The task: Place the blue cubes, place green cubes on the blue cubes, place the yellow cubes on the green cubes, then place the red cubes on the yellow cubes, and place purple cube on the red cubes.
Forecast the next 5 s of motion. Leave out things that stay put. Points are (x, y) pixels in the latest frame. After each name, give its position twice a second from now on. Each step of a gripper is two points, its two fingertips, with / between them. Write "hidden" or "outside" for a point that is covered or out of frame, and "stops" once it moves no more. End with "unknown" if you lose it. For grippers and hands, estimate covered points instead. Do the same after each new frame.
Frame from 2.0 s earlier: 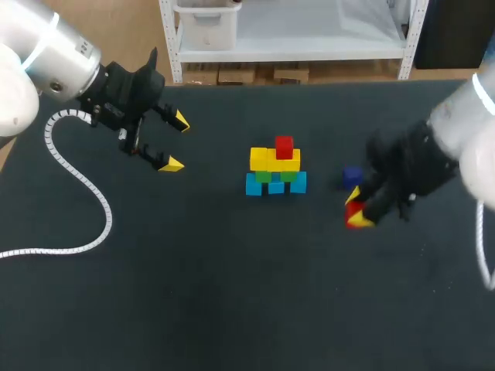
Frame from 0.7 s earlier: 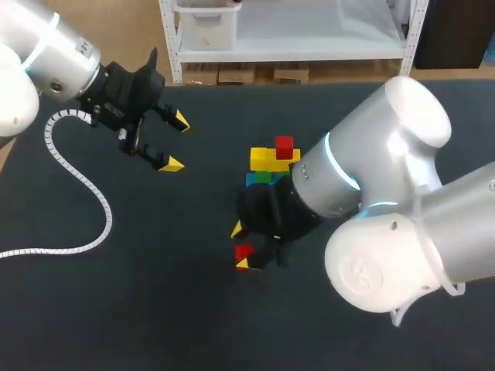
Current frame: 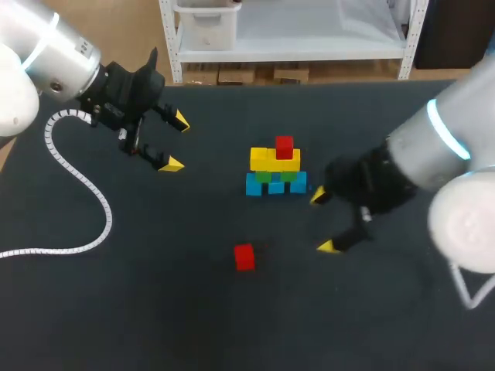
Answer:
red cube: (244, 257) (244, 257) (244, 257) (244, 257) (244, 257) (244, 257) (244, 257) (245, 258) (240, 239) (224, 189) (207, 138)
robot's left gripper: (185, 129)/(180, 165) (185, 129)/(180, 165) (187, 127)/(181, 165) (225, 148)/(223, 188) (251, 196)/(257, 242) (241, 225)/(251, 270) (243, 237)/(255, 280) (241, 241)/(252, 278) (245, 246)/(249, 260) (234, 184)/(237, 198) (207, 128)/(206, 143)
robot's right gripper: (323, 247)/(317, 204) (373, 223)/(370, 180) (406, 206)/(398, 165) stops

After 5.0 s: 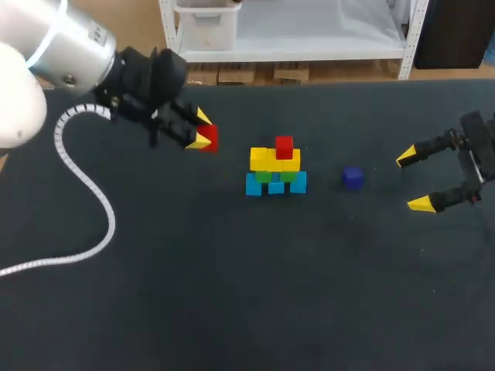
red cube: (207, 138) (225, 136) (242, 134) (254, 137) (259, 139) (263, 141) (267, 143) (268, 145) stops
robot's left gripper: (207, 128)/(206, 143) (226, 121)/(225, 134) (243, 125)/(240, 136) (255, 129)/(252, 140) (260, 130)/(257, 141) (266, 130)/(262, 141) (269, 134)/(266, 144) (269, 137)/(266, 148) stops

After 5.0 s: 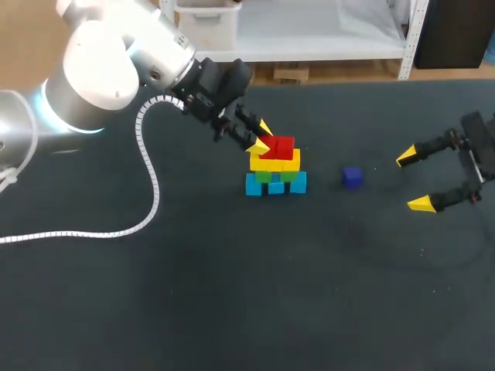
purple cube: (353, 178) (353, 178) (353, 178) (353, 178) (353, 178) (353, 178) (353, 178) (353, 178) (351, 173) (349, 159) (343, 122)
robot's left gripper: (269, 139)/(266, 149) (270, 134)/(266, 154) (258, 123)/(255, 154) (213, 125)/(211, 159) (195, 125)/(191, 160) stops
robot's right gripper: (409, 204)/(399, 164) (409, 204)/(399, 164) (409, 204)/(399, 164) (409, 204)/(399, 164) (385, 192)/(379, 154) (371, 187)/(359, 150) (362, 190)/(350, 156) (359, 192)/(347, 159) (356, 179)/(349, 163) (351, 163)/(348, 152) (347, 122)/(348, 110)

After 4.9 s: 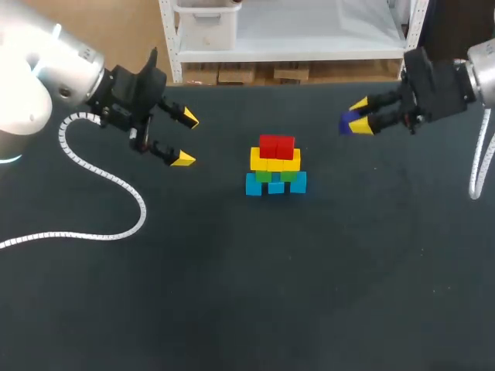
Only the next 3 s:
purple cube: (350, 123) (313, 120) (296, 128) (287, 131) (278, 134) stops
robot's right gripper: (351, 126)/(352, 115) (315, 124)/(319, 111) (296, 134)/(299, 120) (281, 137)/(284, 124) stops

